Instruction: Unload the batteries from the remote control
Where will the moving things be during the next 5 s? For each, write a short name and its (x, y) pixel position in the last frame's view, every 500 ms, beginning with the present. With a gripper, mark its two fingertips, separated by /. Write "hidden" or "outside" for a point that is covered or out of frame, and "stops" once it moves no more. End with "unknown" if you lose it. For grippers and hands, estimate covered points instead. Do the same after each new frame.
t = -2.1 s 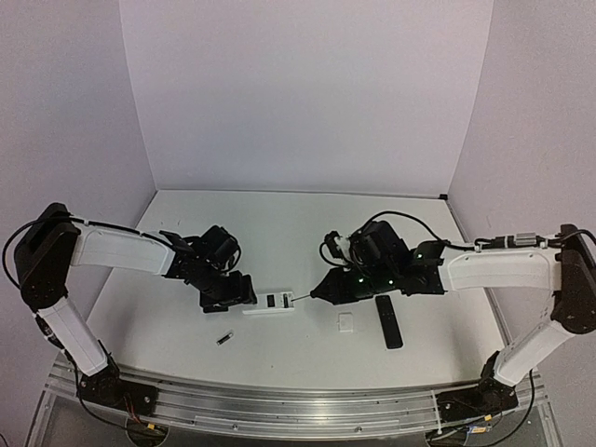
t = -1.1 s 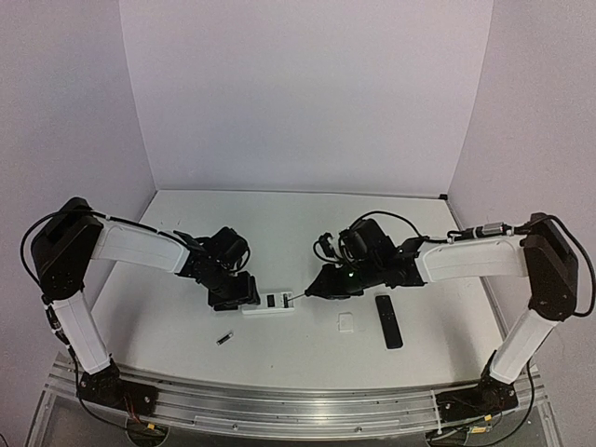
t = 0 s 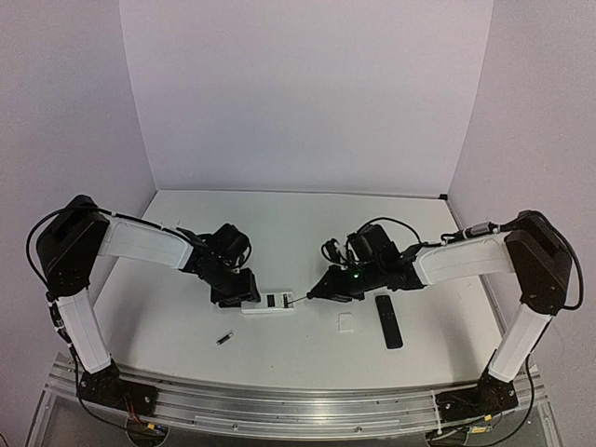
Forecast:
white remote control: (268, 303) (268, 303) (270, 302) (277, 300) (278, 299) stops
small battery: (285, 300) (288, 299) (294, 293) (304, 278) stops
black and yellow screwdriver: (313, 294) (314, 298) (318, 295) (336, 283) (372, 286) (409, 288) (435, 296) (434, 316) (432, 323) stops
robot's left gripper: (242, 305)/(259, 301) (242, 307)/(257, 303) (243, 306)/(258, 302) (252, 301)/(266, 297) (247, 296)/(272, 291) (232, 283)/(268, 276) (239, 300)/(274, 293) (245, 310)/(279, 301) (250, 313)/(283, 304) (258, 314)/(291, 305) (260, 298)/(291, 286)
robot's right gripper: (314, 294)/(317, 295) (316, 297)/(318, 299) (320, 295)/(323, 297) (328, 281)/(331, 283) (339, 279)/(341, 281) (408, 271)/(411, 273) (434, 295)/(438, 296) (431, 320)/(443, 326) (417, 303)/(444, 312) (373, 335)/(386, 310) (357, 337)/(362, 311)

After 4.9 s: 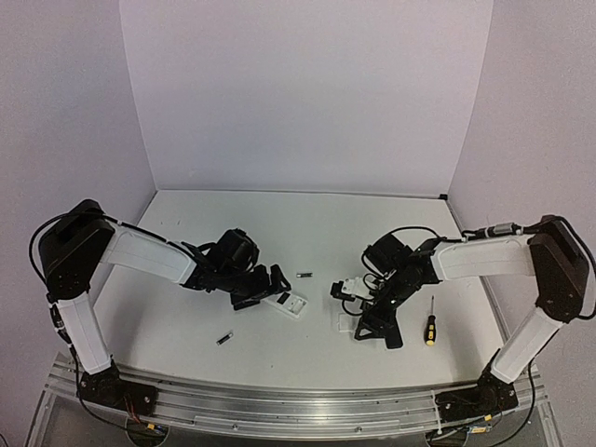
white remote control: (283, 300) (282, 299) (282, 299) (282, 299) (282, 299) (286, 302) (299, 308) stops
white battery cover: (346, 322) (346, 322) (346, 322) (345, 322) (348, 320) (352, 318) (353, 319) (342, 319) (331, 312) (326, 311) (325, 312)
robot's left gripper: (259, 300)/(289, 288) (262, 297)/(294, 287) (242, 295)/(276, 287) (236, 280)/(269, 272) (256, 277)/(286, 273) (265, 285)/(291, 278) (275, 303)/(302, 297) (257, 302)/(286, 297) (263, 306)/(282, 302) (269, 307)/(284, 304) (269, 307)/(284, 304)
robot's right gripper: (357, 336)/(363, 310) (351, 333)/(356, 307) (345, 330)/(348, 311) (345, 330)/(347, 316) (345, 323)/(351, 310) (353, 323)/(361, 311) (352, 323)/(360, 311) (346, 329)/(349, 315) (330, 318)/(332, 304) stops

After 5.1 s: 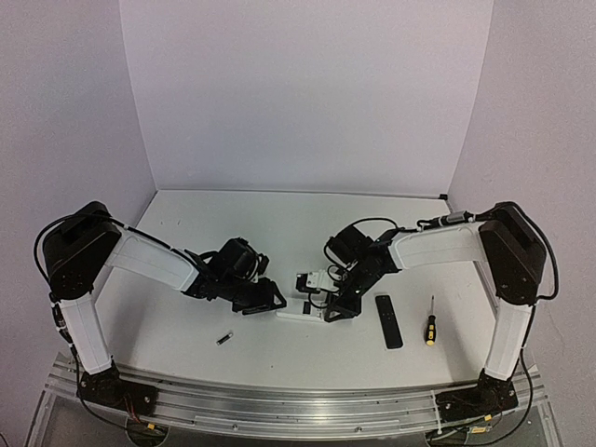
robot's left gripper: (269, 307)/(285, 304) (271, 307)/(285, 304) (273, 308)/(288, 305) (279, 306)/(292, 304) stops

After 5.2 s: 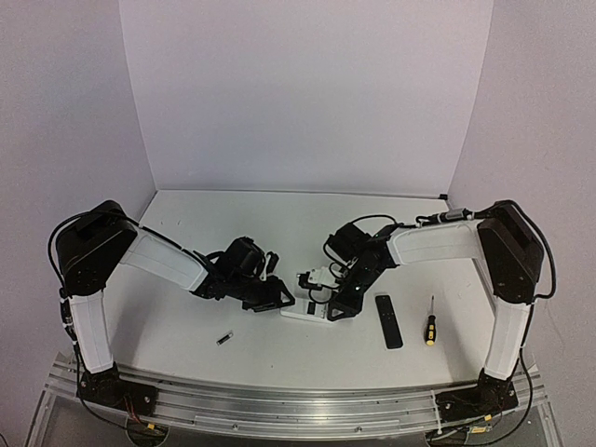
robot's right gripper: (330, 317)/(333, 304) (329, 318)/(333, 302) (328, 318)/(332, 300) (327, 318)/(331, 298) (322, 311)/(327, 290) (333, 286)/(354, 283) (334, 302)/(349, 307) (333, 311)/(345, 316) (330, 311)/(340, 315) stops

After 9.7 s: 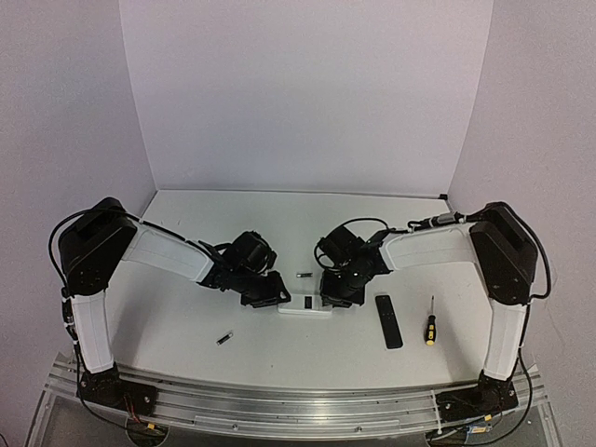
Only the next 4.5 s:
white remote control: (305, 305) (305, 305) (305, 305) (305, 305) (305, 303) (303, 299) (301, 295) (287, 247) (278, 243) (275, 244)
white battery cover: (324, 304) (324, 304) (324, 304) (324, 304) (323, 303) (322, 303) (320, 303) (305, 268) (296, 267) (294, 267)
robot's left gripper: (279, 304)/(289, 302) (278, 304)/(289, 301) (274, 301)/(297, 299) (246, 285)/(283, 287) (200, 282)/(235, 278) (188, 297)/(222, 289) (198, 287)/(230, 281) (251, 251)/(269, 250) (271, 232)/(276, 233) (274, 227)/(277, 225)
robot's right gripper: (327, 310)/(332, 311) (326, 309)/(334, 311) (337, 306)/(356, 310) (342, 314)/(359, 294) (324, 317)/(324, 290) (320, 318)/(320, 297) (315, 313)/(319, 303) (298, 259)/(301, 256) (287, 262)/(288, 259) (282, 261)/(284, 257)

